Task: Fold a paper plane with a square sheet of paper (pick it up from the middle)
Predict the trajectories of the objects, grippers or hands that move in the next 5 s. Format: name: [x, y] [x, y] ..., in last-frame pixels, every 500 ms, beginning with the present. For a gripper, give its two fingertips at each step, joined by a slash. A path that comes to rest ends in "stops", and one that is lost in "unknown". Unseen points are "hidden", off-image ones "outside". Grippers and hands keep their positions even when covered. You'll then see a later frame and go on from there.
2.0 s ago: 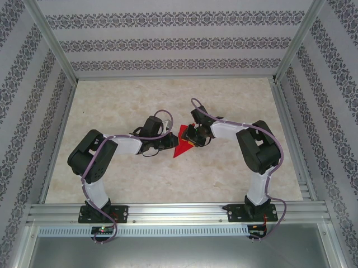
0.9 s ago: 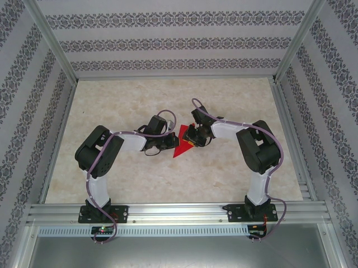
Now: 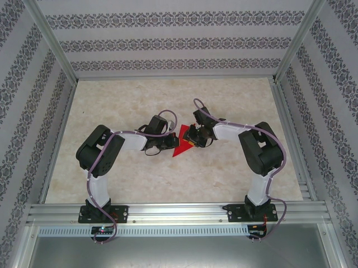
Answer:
robot's right gripper: [185, 139]/[189, 142] [183, 135]/[184, 135] [183, 140]/[183, 140] [183, 139]/[183, 139] [187, 136]/[187, 136] [187, 130]/[187, 130] [182, 137]/[182, 137] [191, 130]/[191, 131] [194, 120]/[194, 121] [180, 137]/[180, 137] [182, 139]/[182, 139]

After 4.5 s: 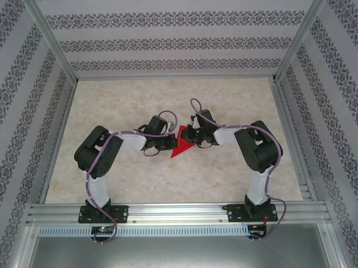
robot's left gripper: [176, 146]/[177, 146] [177, 146]/[177, 146] [178, 145]/[179, 145] [178, 149]/[179, 148] [175, 150]/[176, 150] [176, 151]/[177, 151] [175, 152]/[177, 152] [176, 154]/[178, 153] [174, 156]/[176, 156] [173, 157]/[174, 157] [179, 145]/[180, 145]

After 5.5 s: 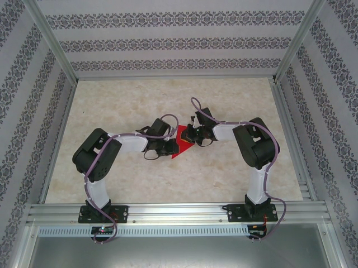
robot's right gripper: [181, 140]/[181, 140] [181, 140]/[181, 140] [181, 139]/[181, 139] [181, 139]/[181, 139] [178, 139]/[179, 139] [175, 149]/[175, 149] [176, 149]/[176, 149] [176, 148]/[176, 148] [182, 143]/[182, 143] [188, 133]/[188, 134] [198, 123]/[199, 123]

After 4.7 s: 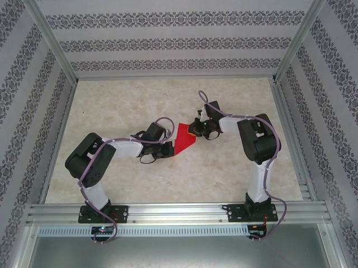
red folded paper: [184, 137] [184, 138] [183, 138] [183, 138] [183, 137] [181, 129] [178, 115] [176, 119] [170, 122] [153, 121] [159, 131]
robot's left gripper: [173, 155]/[173, 155] [173, 155]/[173, 155] [171, 139]/[177, 138] [158, 139]/[169, 136] [155, 141]/[168, 136] [159, 140]/[171, 133] [170, 130]/[176, 123] [173, 123]/[174, 121] [168, 127]/[168, 127] [151, 124]/[152, 124] [152, 135]/[157, 136]
robot's right gripper: [188, 132]/[189, 132] [200, 121]/[202, 122] [188, 131]/[194, 134] [182, 133]/[186, 136] [178, 133]/[181, 135] [180, 127]/[180, 127] [177, 112]/[177, 113] [174, 116]/[174, 117] [185, 115]/[191, 121] [199, 121]/[210, 128] [201, 125]/[212, 132]

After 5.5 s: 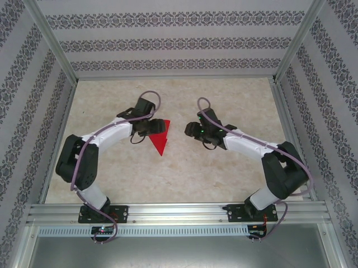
red folded paper: [159, 135] [159, 135] [161, 135] [172, 138] [178, 138] [178, 138] [179, 138] stops
robot's left gripper: [151, 132]/[162, 129] [123, 142]/[137, 132] [124, 143]/[138, 133] [128, 141]/[141, 132] [134, 142]/[146, 132] [145, 142]/[156, 133] [159, 143]/[170, 136] [167, 144]/[175, 138] [170, 142]/[176, 138] [171, 141]/[175, 139] [174, 140]/[174, 139]
robot's right gripper: [188, 131]/[197, 134] [152, 135]/[157, 136] [158, 139]/[163, 140] [172, 144]/[177, 143] [176, 137]/[181, 139] [177, 140]/[182, 142] [180, 139]/[184, 142] [181, 139]/[184, 141] [181, 138]/[185, 141] [181, 139]/[184, 141] [182, 134]/[189, 135]

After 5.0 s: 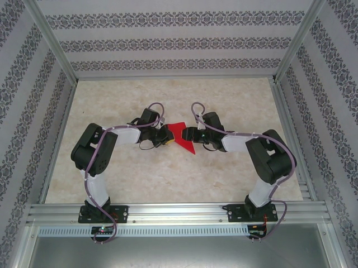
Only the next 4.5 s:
red folded paper: [181, 136] [180, 135] [180, 134] [179, 133] [179, 133] [180, 133] [179, 135] [176, 137] [173, 134] [176, 137]
robot's left gripper: [174, 140]/[174, 139] [174, 138]/[175, 138] [175, 137]/[175, 137] [174, 137]/[174, 137] [174, 137]/[174, 137] [163, 130]/[170, 124] [159, 137]/[167, 130] [163, 136]/[168, 131] [167, 137]/[171, 134] [169, 132]/[173, 130]
robot's right gripper: [182, 135]/[189, 136] [183, 141]/[190, 137] [181, 146]/[186, 140] [180, 144]/[184, 140] [179, 142]/[181, 139] [181, 139]/[181, 139] [178, 136]/[178, 136] [175, 140]/[175, 140] [175, 137]/[175, 137] [178, 139]/[178, 139]

